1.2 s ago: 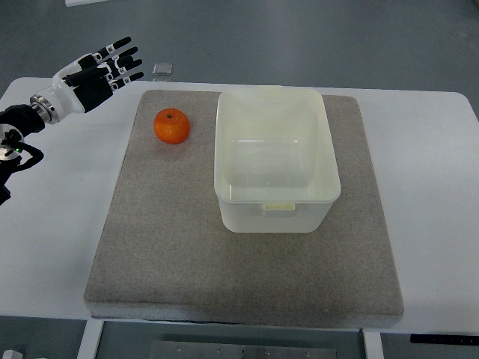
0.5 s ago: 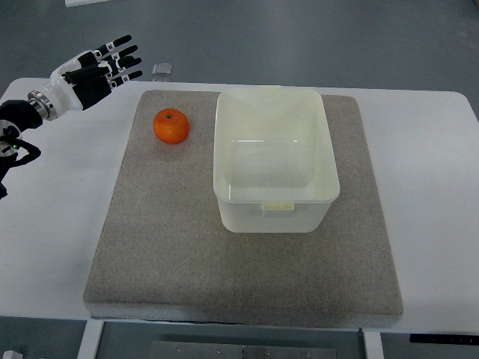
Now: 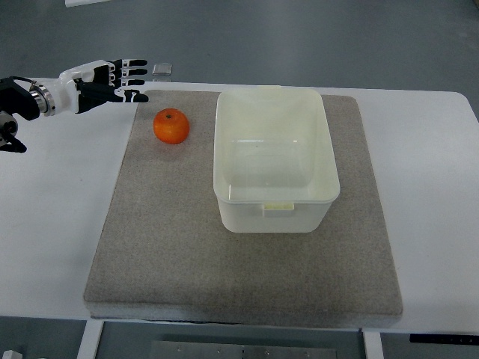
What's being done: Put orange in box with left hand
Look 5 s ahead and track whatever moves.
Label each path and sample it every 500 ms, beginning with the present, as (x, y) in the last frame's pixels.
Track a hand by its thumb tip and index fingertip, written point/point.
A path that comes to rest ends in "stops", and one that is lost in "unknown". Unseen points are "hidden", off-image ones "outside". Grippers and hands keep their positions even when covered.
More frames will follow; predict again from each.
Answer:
orange: (171, 126) (171, 126) (171, 126) (171, 126) (171, 126) (171, 128) (169, 114) (175, 77) (207, 57) (232, 91) (256, 125)
black and white robot hand: (147, 99)/(147, 62) (158, 115)/(169, 69) (163, 128)/(180, 81) (165, 136)/(184, 90) (166, 143)/(187, 98) (168, 148)/(188, 110) (168, 135)/(186, 104) (174, 100)/(193, 66) (202, 85)/(230, 45) (224, 117)/(255, 82) (245, 148)/(280, 119)

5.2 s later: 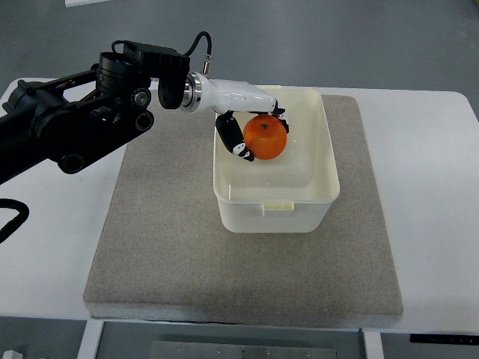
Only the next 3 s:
black and white robot hand: (253, 159)/(288, 132) (251, 154)/(300, 106) (229, 87)/(258, 19) (170, 54)/(176, 3) (123, 40)/(117, 12) (113, 37)/(108, 22) (115, 34)/(111, 20)

